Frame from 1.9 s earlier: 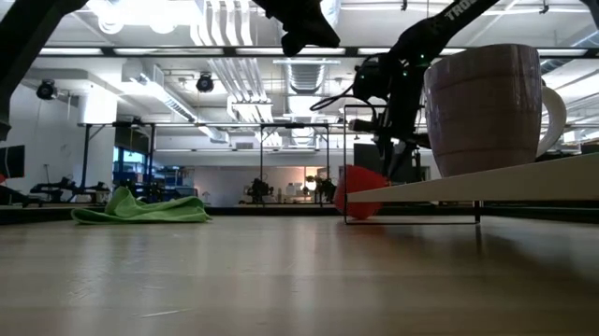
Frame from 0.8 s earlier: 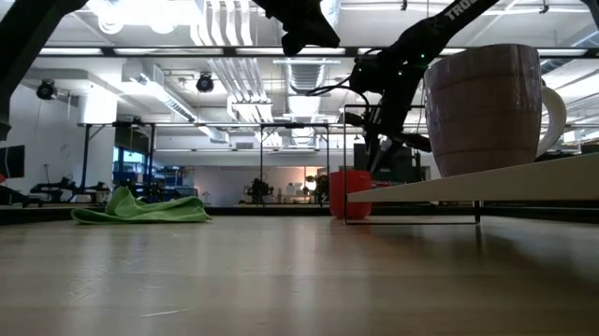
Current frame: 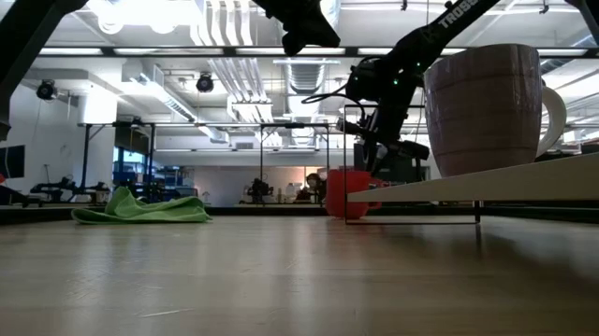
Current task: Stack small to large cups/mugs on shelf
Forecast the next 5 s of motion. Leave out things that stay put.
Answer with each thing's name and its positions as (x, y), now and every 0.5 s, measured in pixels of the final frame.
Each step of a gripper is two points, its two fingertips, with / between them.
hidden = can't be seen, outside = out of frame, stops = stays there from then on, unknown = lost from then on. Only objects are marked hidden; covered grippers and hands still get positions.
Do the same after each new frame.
red mug: (352, 194) (357, 143) (363, 92) (387, 70) (416, 54) (432, 59) (432, 90) (430, 110) (430, 118) (430, 125) (431, 135)
robot's left gripper: (337, 41)/(338, 39) (335, 43)/(335, 41) (335, 44)/(335, 42) (335, 43)/(335, 41) (334, 43)/(335, 41) (333, 45)/(333, 43) (333, 45)/(333, 43) (333, 45)/(333, 43) (333, 45)/(333, 43) (333, 48)/(333, 46) (332, 58)/(333, 56)
robot's right gripper: (365, 178)/(366, 178) (361, 156)/(361, 157) (376, 88)/(376, 88) (405, 47)/(405, 47) (426, 48)/(426, 48) (443, 59)/(443, 59) (432, 90)/(432, 90) (427, 111)/(427, 111) (428, 111)/(428, 111) (423, 112)/(423, 112) (430, 125)/(430, 125)

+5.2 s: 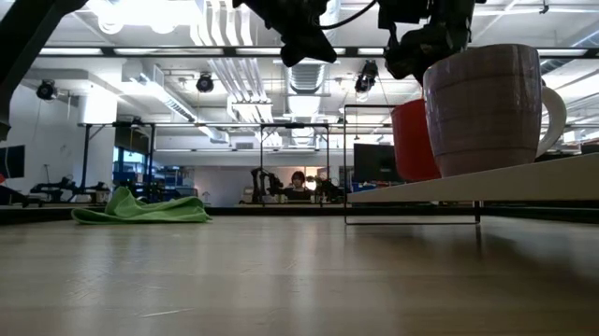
robot's left gripper: (334, 56)/(335, 54) (335, 56)/(335, 54) (336, 54)/(337, 52) (336, 55)/(336, 53) (336, 55)/(336, 53) (336, 48)/(337, 46) outside outside outside outside outside
robot's right gripper: (430, 127)/(430, 127) (427, 135)/(427, 135) (429, 137)/(429, 137) (427, 133)/(430, 136) (423, 124)/(426, 127) (409, 79)/(411, 83) (382, 11)/(384, 16) outside outside outside outside

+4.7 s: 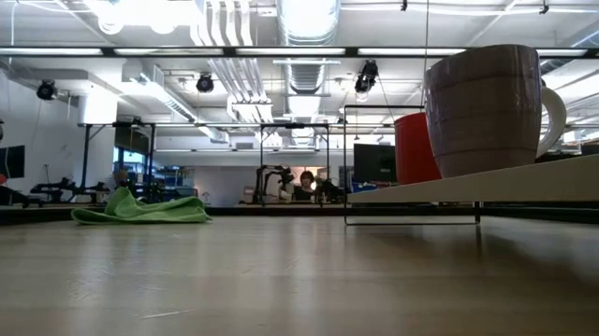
robot's left gripper: outside outside outside outside outside (135, 20)/(132, 16) (138, 27)/(135, 23) (146, 79)/(143, 75) (146, 92)/(143, 88) (101, 65)/(96, 60) (101, 20)/(94, 15)
robot's right gripper: outside outside outside outside outside outside outside/(479, 7) (475, 28)/(470, 35) (464, 63)/(461, 70) (466, 94)/(464, 101) (471, 117)/(469, 122)

